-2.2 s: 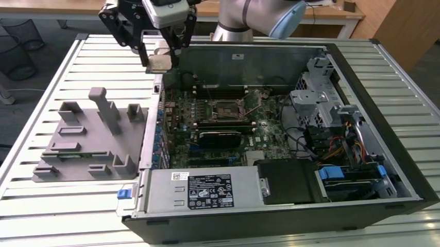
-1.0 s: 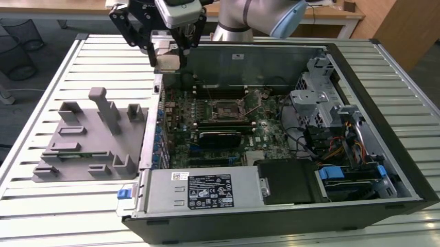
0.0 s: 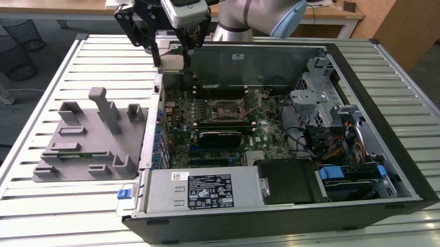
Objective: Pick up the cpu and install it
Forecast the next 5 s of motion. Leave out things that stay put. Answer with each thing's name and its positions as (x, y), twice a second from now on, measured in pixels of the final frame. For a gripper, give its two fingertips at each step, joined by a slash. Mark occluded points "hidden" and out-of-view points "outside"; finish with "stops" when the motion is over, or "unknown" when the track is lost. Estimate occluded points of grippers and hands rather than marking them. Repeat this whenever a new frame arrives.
square silver CPU chip: (172, 63) (174, 63) (177, 63) (179, 63) (182, 63) (185, 63) (188, 64) (191, 64) (194, 64) (196, 64) (198, 64)
gripper: (186, 70)/(161, 69) (188, 70)/(164, 69) (191, 70)/(167, 69) (193, 70)/(169, 69) (195, 70)/(171, 69) (197, 70)/(173, 69) (201, 70)/(177, 69) (204, 70)/(180, 69) (207, 70)/(183, 69) (209, 70)/(185, 69) (211, 70)/(187, 69)

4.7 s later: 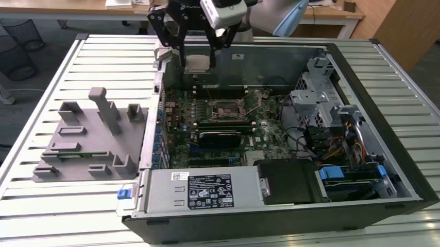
square silver CPU chip: (197, 64) (199, 64) (201, 64) (201, 64) (203, 64) (206, 64) (209, 64) (213, 64) (215, 64) (219, 64) (223, 64)
gripper: (210, 70)/(186, 69) (212, 70)/(188, 69) (213, 70)/(189, 69) (214, 70)/(190, 69) (215, 70)/(192, 69) (217, 70)/(194, 69) (221, 70)/(197, 69) (225, 70)/(201, 69) (227, 70)/(203, 69) (230, 70)/(206, 69) (234, 70)/(211, 69)

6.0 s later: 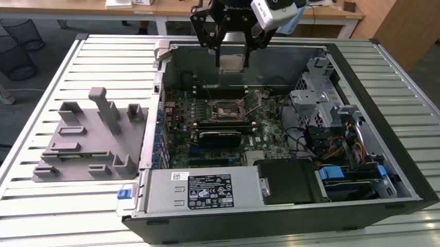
square silver CPU chip: (231, 64) (236, 64) (241, 64) (245, 64) stops
gripper: (242, 70)/(219, 69) (246, 70)/(223, 70) (251, 70)/(228, 70) (255, 70)/(232, 70) (256, 71)/(233, 70) (256, 71)/(233, 70) stops

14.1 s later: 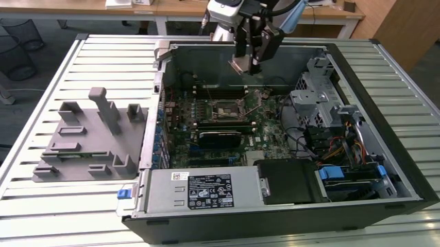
gripper: (252, 77)/(240, 63) (251, 77)/(241, 63) (250, 77)/(242, 63) (248, 76)/(240, 63) (244, 76)/(237, 63) (243, 78)/(237, 64) stops

